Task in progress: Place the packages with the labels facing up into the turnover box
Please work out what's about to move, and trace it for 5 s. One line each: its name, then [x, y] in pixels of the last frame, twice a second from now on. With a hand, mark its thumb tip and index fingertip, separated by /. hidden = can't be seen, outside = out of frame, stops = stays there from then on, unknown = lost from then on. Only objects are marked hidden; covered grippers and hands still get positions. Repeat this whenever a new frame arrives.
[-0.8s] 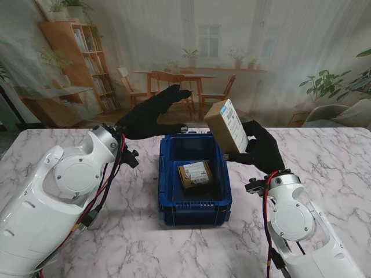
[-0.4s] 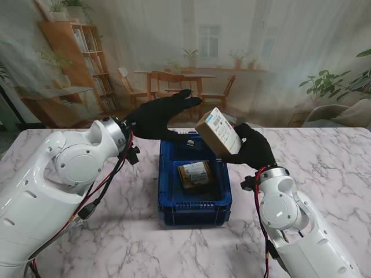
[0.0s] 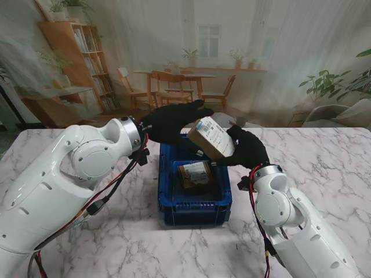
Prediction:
long cardboard package with white label: [212, 140] [206, 146] [201, 153] [199, 155] [199, 155] [199, 156] [201, 156] [201, 156] [199, 155] [199, 164] [198, 174]
left black-gloved robot hand: [202, 153]/[213, 112] [202, 160]/[215, 120] [202, 166]/[217, 127] [198, 173]/[215, 135] [194, 171]/[216, 137] [196, 171]/[217, 138] [197, 172]/[216, 139] [199, 173]/[216, 138] [197, 171]/[212, 137] [198, 181]/[207, 145] [198, 190]/[205, 154]
right black-gloved robot hand: [212, 164]/[226, 132] [209, 170]/[219, 136] [206, 175]/[213, 139] [205, 177]/[210, 141] [203, 177]/[210, 141] [205, 178]/[211, 141] [205, 174]/[214, 140] [205, 168]/[217, 138] [222, 159]/[237, 130] [250, 147]/[266, 127] [258, 148]/[274, 131]

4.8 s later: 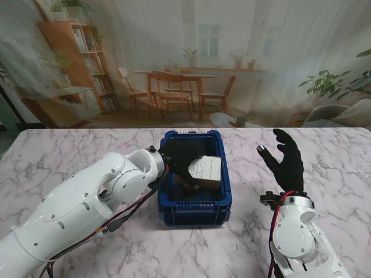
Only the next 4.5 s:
long cardboard package with white label: [198, 171] [197, 177] [196, 185] [194, 196] stops
left black-gloved robot hand: [198, 188]/[206, 151] [197, 194]/[204, 159] [199, 196]/[205, 162] [201, 193]/[208, 159] [198, 185]/[203, 154] [183, 161]/[183, 137] [159, 147]/[157, 124] [149, 155]/[145, 135] [148, 161]/[144, 146] [143, 158]/[138, 143]
right black-gloved robot hand: [258, 148]/[274, 130] [259, 150]/[274, 133] [259, 151]/[274, 135] [258, 151]/[273, 136] [258, 151]/[272, 135] [254, 151]/[265, 134] [244, 153]/[249, 136] [234, 158]/[235, 141] stops

